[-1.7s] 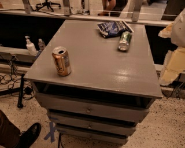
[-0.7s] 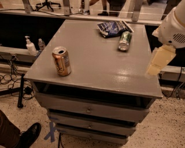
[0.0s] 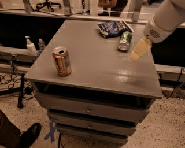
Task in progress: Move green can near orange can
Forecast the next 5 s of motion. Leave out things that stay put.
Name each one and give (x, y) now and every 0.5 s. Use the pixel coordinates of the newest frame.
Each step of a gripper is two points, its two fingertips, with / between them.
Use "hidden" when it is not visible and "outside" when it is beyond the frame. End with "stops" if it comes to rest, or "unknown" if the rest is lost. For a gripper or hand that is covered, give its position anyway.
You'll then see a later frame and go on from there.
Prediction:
green can: (125, 41) (125, 41) (125, 41) (125, 41) (125, 41) (125, 41) (125, 41) (126, 41) (129, 40) (128, 41) (122, 44)
robot gripper with yellow fingers: (132, 60)/(148, 32) (127, 49)/(151, 30) (124, 41)/(155, 30) (122, 37)/(155, 31) (117, 35)/(150, 33) (113, 33)/(146, 35) (112, 36)/(141, 39) (115, 40)/(138, 42) (122, 40)/(136, 42) (120, 41)/(135, 42) (113, 44)/(131, 44)

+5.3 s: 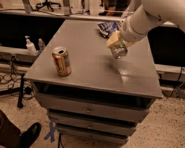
green can: (117, 47) (113, 48) (107, 58) (100, 67) (93, 72) (90, 73) (84, 73) (81, 73) (78, 72) (81, 70) (84, 68)
orange can: (62, 61) (62, 61) (62, 61) (62, 61) (62, 61) (62, 61) (62, 61) (59, 61) (57, 60) stops
robot gripper with yellow fingers: (108, 47)/(126, 46) (104, 49)/(122, 47) (98, 60)/(114, 56) (91, 71)/(107, 65) (84, 77)/(100, 70) (81, 78)/(97, 71) (76, 79)/(92, 71) (72, 79)/(87, 70) (70, 78)/(85, 69) (65, 78)/(91, 65) (61, 78)/(96, 61)

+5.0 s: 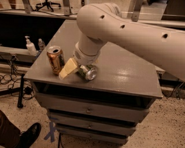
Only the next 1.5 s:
robot gripper with yellow fingers: (61, 78)/(96, 61) (61, 76)/(97, 60) (63, 72)/(100, 56) (74, 55)/(112, 38)

